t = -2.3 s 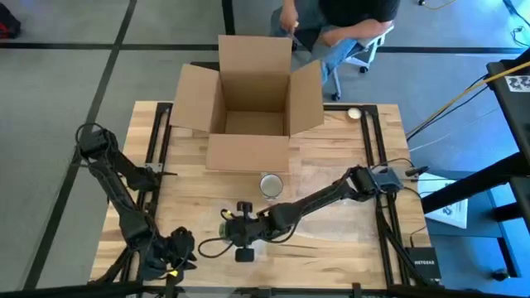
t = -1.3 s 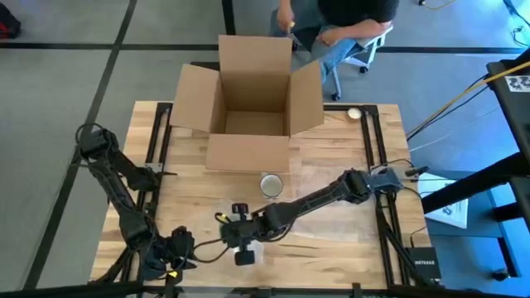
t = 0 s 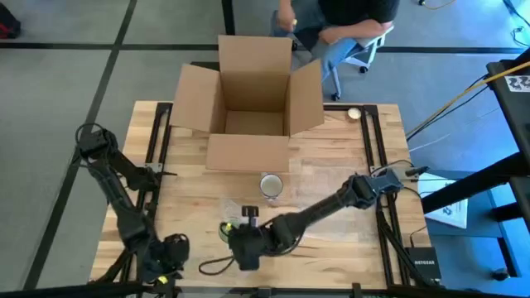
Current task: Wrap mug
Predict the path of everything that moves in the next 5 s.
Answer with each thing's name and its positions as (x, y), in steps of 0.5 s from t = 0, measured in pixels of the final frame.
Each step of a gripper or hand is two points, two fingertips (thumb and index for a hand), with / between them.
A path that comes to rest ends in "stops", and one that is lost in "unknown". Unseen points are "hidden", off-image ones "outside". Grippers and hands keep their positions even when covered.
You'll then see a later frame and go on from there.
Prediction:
colorful puzzle cube: (294, 22) (305, 17) (293, 38) (296, 35) (300, 31) (295, 29) (288, 26) (289, 18) (302, 2) (307, 4) (340, 10)
office chair: (344, 37) (344, 37) (344, 37) (351, 35) (359, 34) (363, 34) stops
left gripper: (184, 258)/(183, 267) (172, 255)/(171, 263) (183, 252)/(185, 260) (185, 248)/(189, 255) (195, 249)/(202, 257) (209, 242)/(216, 251) (224, 234)/(229, 241) (232, 229)/(237, 236) (229, 229)/(235, 237) stops
right gripper: (232, 237)/(231, 248) (243, 248)/(242, 259) (246, 248)/(243, 259) (247, 248)/(244, 259) (251, 238)/(248, 250) (250, 236)/(247, 248) (247, 237)/(244, 248) (241, 236)/(240, 247) (232, 235)/(232, 243) stops
hand on the left: (295, 22)/(291, 30) (305, 17)/(302, 25) (293, 35)/(290, 41) (297, 32)/(293, 38) (302, 28)/(297, 36) (297, 25)/(292, 34) (289, 23)/(284, 31) (290, 17)/(286, 25) (301, 6)/(303, 12) (302, 7)/(303, 16) (336, 12)/(337, 22)
hand on the right: (320, 35)/(324, 43) (324, 41)/(330, 48) (344, 57)/(348, 63) (345, 59)/(349, 65) (380, 38)/(385, 45) (372, 32)/(375, 39) (350, 31)/(353, 37) (329, 23)/(330, 29) (307, 5)/(306, 12) (315, 7)/(311, 17) (347, 10)/(345, 20)

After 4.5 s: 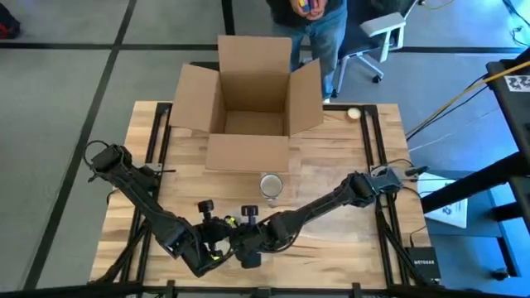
colorful puzzle cube: (307, 4) (340, 10) (359, 15) (324, 17) (297, 19) hidden hidden (297, 24) (319, 36) hidden hidden
left gripper: (229, 226)/(234, 233) (227, 227)/(232, 234) (227, 229)/(231, 236) (233, 231)/(235, 237) (237, 233)/(238, 238) (234, 229)/(237, 238) (227, 225)/(230, 237) (214, 227)/(215, 237) (230, 226)/(231, 236) (239, 228)/(239, 237) (238, 230)/(238, 235)
hand on the left: (302, 7)/(303, 16) (336, 12)/(337, 22) (357, 16)/(357, 27) (322, 16)/(322, 27) (296, 17)/(296, 28) outside outside (297, 21)/(293, 28) (312, 34)/(308, 42) (284, 36)/(279, 41) (273, 38)/(268, 43)
hand on the right: (315, 7)/(311, 17) (347, 10)/(345, 20) (366, 13)/(365, 24) (331, 15)/(330, 25) (304, 16)/(303, 26) outside (346, 8)/(340, 17) outside (423, 22)/(427, 29) (393, 26)/(395, 35) (353, 41)/(354, 51)

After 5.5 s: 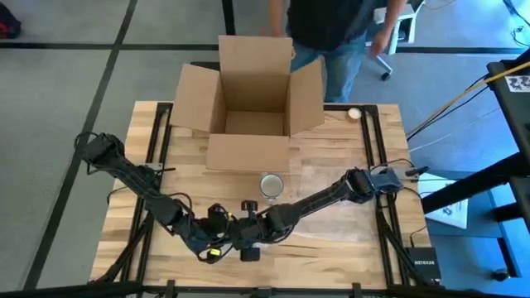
colorful puzzle cube: (293, 52) (343, 40) (343, 30) (333, 26) (303, 11) (278, 5) hidden hidden (289, 22) (284, 14) (287, 15)
right gripper: (229, 228)/(229, 238) (232, 233)/(233, 242) (230, 229)/(230, 238) (231, 229)/(231, 238) (230, 230)/(230, 238) (230, 229)/(229, 237) (229, 230)/(229, 239) (231, 234)/(234, 243) (234, 247)/(238, 256) (230, 243)/(234, 252) (228, 243)/(232, 251)
hand on the left: (290, 48)/(284, 53) (344, 36)/(338, 47) (342, 25)/(338, 37) (333, 21)/(328, 32) (305, 8)/(300, 18) (284, 4)/(278, 11) outside outside (292, 20)/(287, 26) (289, 12)/(282, 19) (291, 12)/(285, 20)
hand on the right: (370, 50)/(371, 58) (346, 38)/(340, 52) (347, 30)/(340, 44) (338, 26)/(336, 40) (335, 26)/(337, 39) (335, 26)/(340, 36) (313, 2)/(317, 8) (313, 2)/(316, 7) (335, 57)/(340, 65) (371, 61)/(373, 70) (365, 58)/(366, 66)

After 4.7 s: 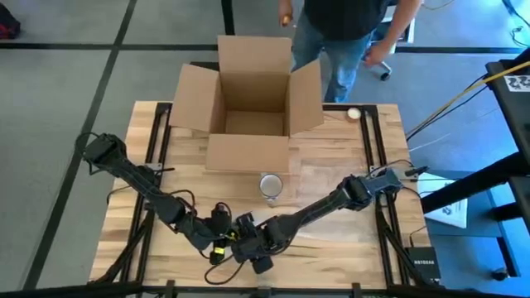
colorful puzzle cube: (286, 20) (288, 12) (310, 16) (315, 5) hidden hidden hidden hidden hidden hidden hidden
left gripper: (239, 236)/(239, 240) (239, 236)/(239, 240) (239, 236)/(239, 240) (240, 235)/(240, 239) (240, 236)/(240, 240) (241, 235)/(240, 239) (241, 235)/(240, 239) (241, 235)/(240, 240) (240, 236)/(239, 241) (239, 237)/(239, 242) (223, 247)/(222, 254)
hand on the left: (290, 17)/(284, 25) (292, 9)/(286, 17) (313, 13)/(306, 22) (318, 3)/(311, 10) outside outside outside outside outside outside outside
hand on the right: (364, 58)/(366, 66) (366, 58)/(366, 66) (366, 67)/(364, 75) (359, 57)/(357, 65) (319, 30)/(321, 37) (297, 41)/(300, 50) (268, 38)/(271, 46) outside outside outside outside

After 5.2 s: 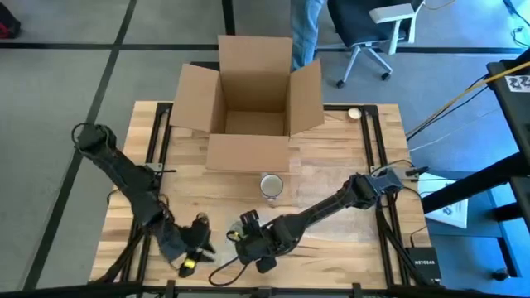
left gripper: (215, 252)/(214, 261) (233, 248)/(231, 258) (238, 235)/(238, 245) (238, 234)/(238, 242) (238, 234)/(237, 241) (233, 233)/(231, 243) (230, 233)/(228, 243) (222, 235)/(221, 244) (226, 234)/(226, 243) stops
right gripper: (235, 241)/(237, 245) (235, 241)/(237, 245) (231, 241)/(233, 245) (230, 238)/(231, 242) (228, 234)/(230, 238) (229, 235)/(230, 239) (225, 234)/(227, 239) (220, 238)/(222, 243) (219, 237)/(220, 243) (220, 235)/(222, 242) (222, 227)/(225, 237)
hand on the right: outside outside outside outside outside outside outside outside outside (326, 29)/(330, 36) (337, 19)/(341, 26)

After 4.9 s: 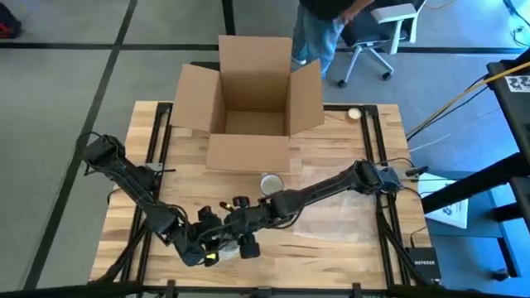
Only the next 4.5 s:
left gripper: (229, 235)/(229, 240) (229, 236)/(229, 241) (228, 233)/(228, 242) (227, 238)/(226, 248) (229, 238)/(228, 245) (229, 238)/(228, 243) (228, 240)/(227, 245) (229, 239)/(228, 249) (232, 231)/(230, 242) (238, 227)/(236, 237)
hand on the right: (340, 17)/(344, 24) (324, 26)/(329, 33) (324, 40)/(327, 47) (317, 40)/(321, 48) (323, 44)/(327, 52) (317, 46)/(322, 54) (332, 49)/(337, 57) (315, 40)/(320, 48) (325, 47)/(331, 55) (320, 44)/(325, 52)

